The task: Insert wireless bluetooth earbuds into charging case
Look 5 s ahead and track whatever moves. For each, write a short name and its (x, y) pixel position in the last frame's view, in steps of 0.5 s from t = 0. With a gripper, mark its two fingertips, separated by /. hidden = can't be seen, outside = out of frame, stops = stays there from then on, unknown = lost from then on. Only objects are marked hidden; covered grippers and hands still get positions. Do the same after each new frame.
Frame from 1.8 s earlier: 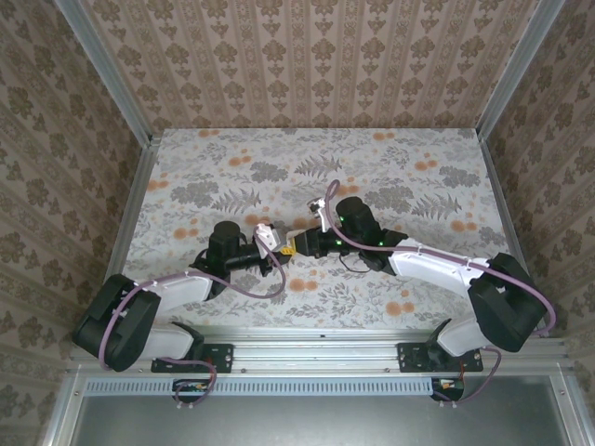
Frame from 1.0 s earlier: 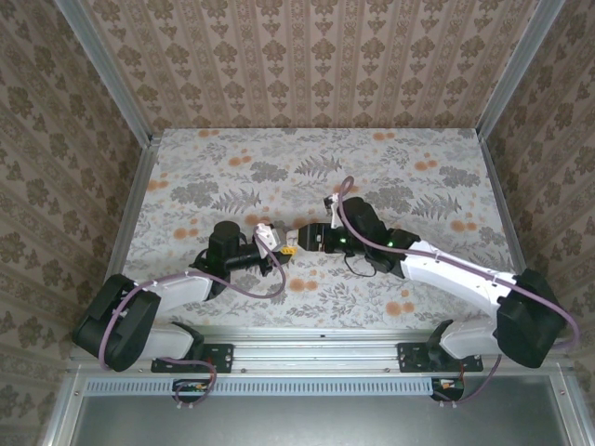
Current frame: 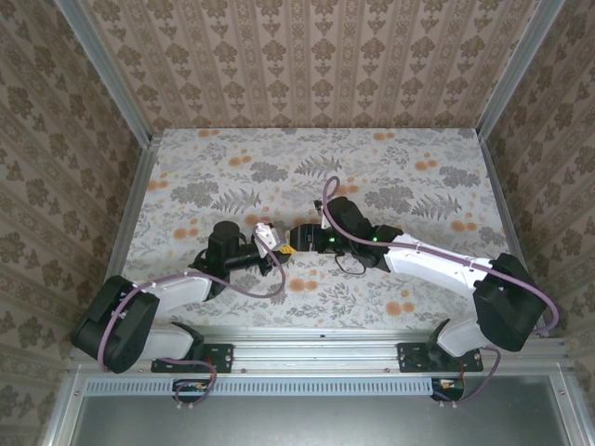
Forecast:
robot's right gripper: (292, 237)/(311, 238) (298, 234)/(318, 234) (289, 237)/(311, 239) (285, 241)/(307, 243) (282, 240)/(304, 242) (287, 240)/(309, 242) (294, 246)/(315, 248) (304, 239)/(316, 232) (304, 253)/(307, 238) (295, 249)/(296, 236) (292, 245)/(293, 235)

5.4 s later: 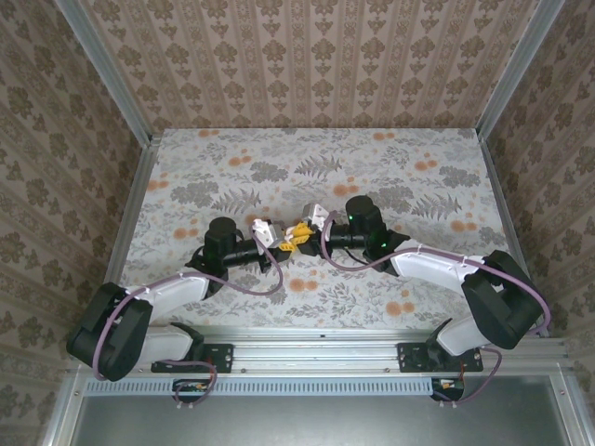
robot's left gripper: (296, 239)/(298, 244) (291, 234)/(294, 239) (288, 231)/(291, 236) (287, 229)/(290, 234) (292, 237)/(295, 243) (294, 240)/(296, 246) (293, 241)/(296, 246) (293, 240)/(295, 245) (293, 238)/(295, 244) (296, 242)/(298, 248) (300, 242)/(301, 247)
robot's right gripper: (290, 241)/(292, 234) (288, 236)/(289, 232) (287, 233)/(289, 230) (292, 231)/(296, 227) (297, 247)/(304, 232) (292, 251)/(297, 237) (288, 247)/(291, 238) (287, 243)/(288, 239) (293, 238)/(294, 235) (302, 242)/(303, 238) (307, 244)/(307, 240)

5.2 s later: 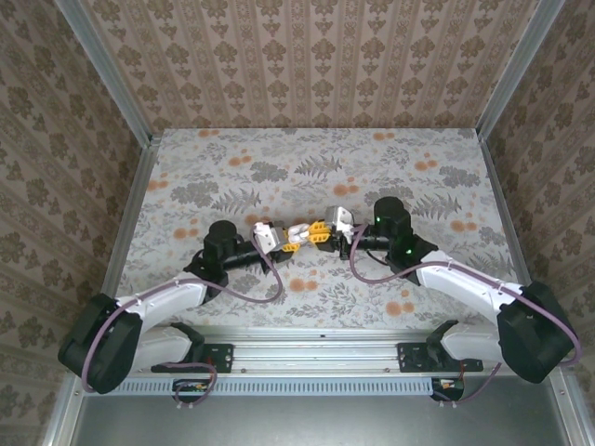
white charging case: (298, 233) (296, 229) (294, 224) (292, 219) (290, 219) (289, 218) stops
white earbud: (304, 235) (302, 230) (301, 225) (299, 220) (296, 219) (295, 219) stops
robot's left gripper: (298, 237)/(300, 243) (296, 229)/(299, 234) (292, 223)/(296, 228) (291, 221)/(295, 225) (289, 220)/(294, 225) stops
robot's right gripper: (307, 237)/(307, 233) (304, 222)/(306, 220) (308, 221)/(310, 221) (301, 226)/(303, 225) (294, 223)/(295, 223) (290, 226)/(292, 226) (286, 225)/(291, 225) stops

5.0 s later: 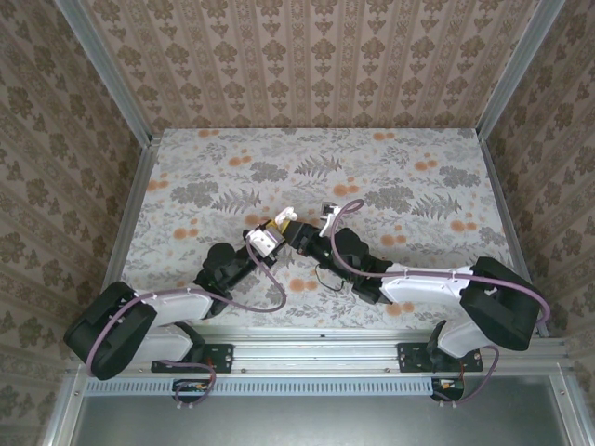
white charging case: (285, 217) (288, 220) (290, 222) (292, 225) (296, 229) stops
white earbud: (292, 216) hidden (295, 223) (297, 226) (301, 231) (303, 234) hidden hidden hidden (302, 234) (301, 233)
robot's left gripper: (286, 222)/(290, 227) (290, 225)/(294, 230) (293, 228)/(297, 233) (294, 228)/(297, 233) (300, 233)/(302, 239) stops
robot's right gripper: (284, 222)/(290, 224) (287, 221)/(295, 223) (293, 218)/(301, 218) (313, 218)/(322, 209) (315, 243)/(315, 226) (309, 240)/(306, 228) (305, 244)/(301, 232) (303, 245)/(300, 237) (310, 240)/(308, 232) (307, 243)/(305, 236) (301, 246)/(299, 239)

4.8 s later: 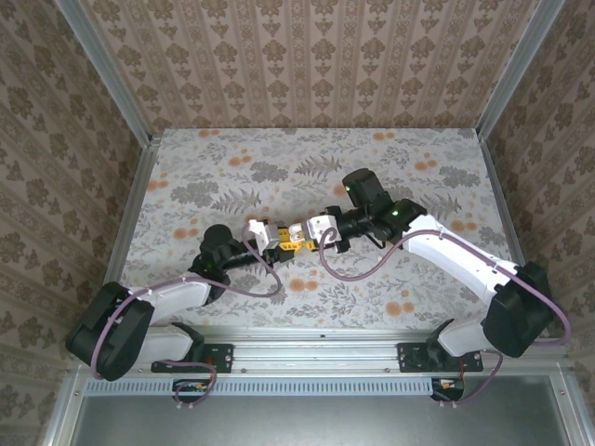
robot's right gripper: (303, 244)/(301, 238) (302, 237)/(300, 229) (325, 225)/(329, 217) (365, 239)/(367, 230) (381, 257)/(378, 249) (382, 255)/(377, 246) (384, 259)/(379, 251) (383, 260)/(378, 251) (380, 257)/(378, 253) (375, 252)/(374, 249) (362, 246)/(362, 243)

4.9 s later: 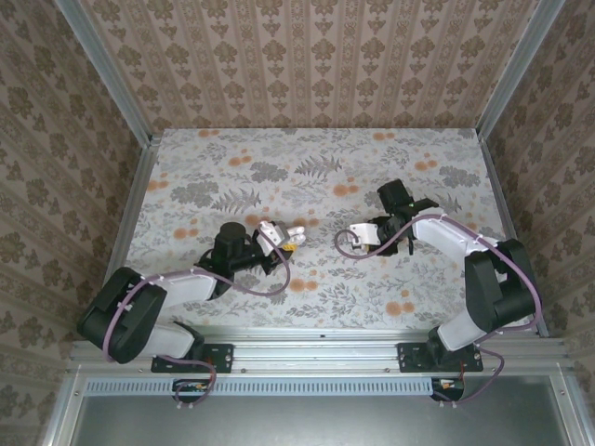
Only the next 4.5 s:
white charging case: (297, 235) (300, 234) (308, 230) (311, 230) (310, 227) (310, 224) (311, 227) stops
white earbud: (301, 237) (305, 236) (313, 233) (316, 232) (315, 230) (314, 226) (316, 229) stops
white earbud: hidden (342, 232) (330, 228) (321, 227) (316, 224) (314, 224) (320, 226) stops
robot's left gripper: (293, 240)/(296, 244) (298, 238)/(301, 242) (308, 236)/(310, 240) (310, 235)/(312, 240) (311, 232)/(313, 237) (311, 228)/(313, 234) (312, 231)/(314, 236) stops
robot's right gripper: (366, 247)/(365, 244) (344, 235)/(345, 232) (331, 233)/(331, 230) (321, 232)/(321, 229) (317, 231)/(317, 229) (316, 229)/(317, 227) (322, 230)/(322, 227) stops

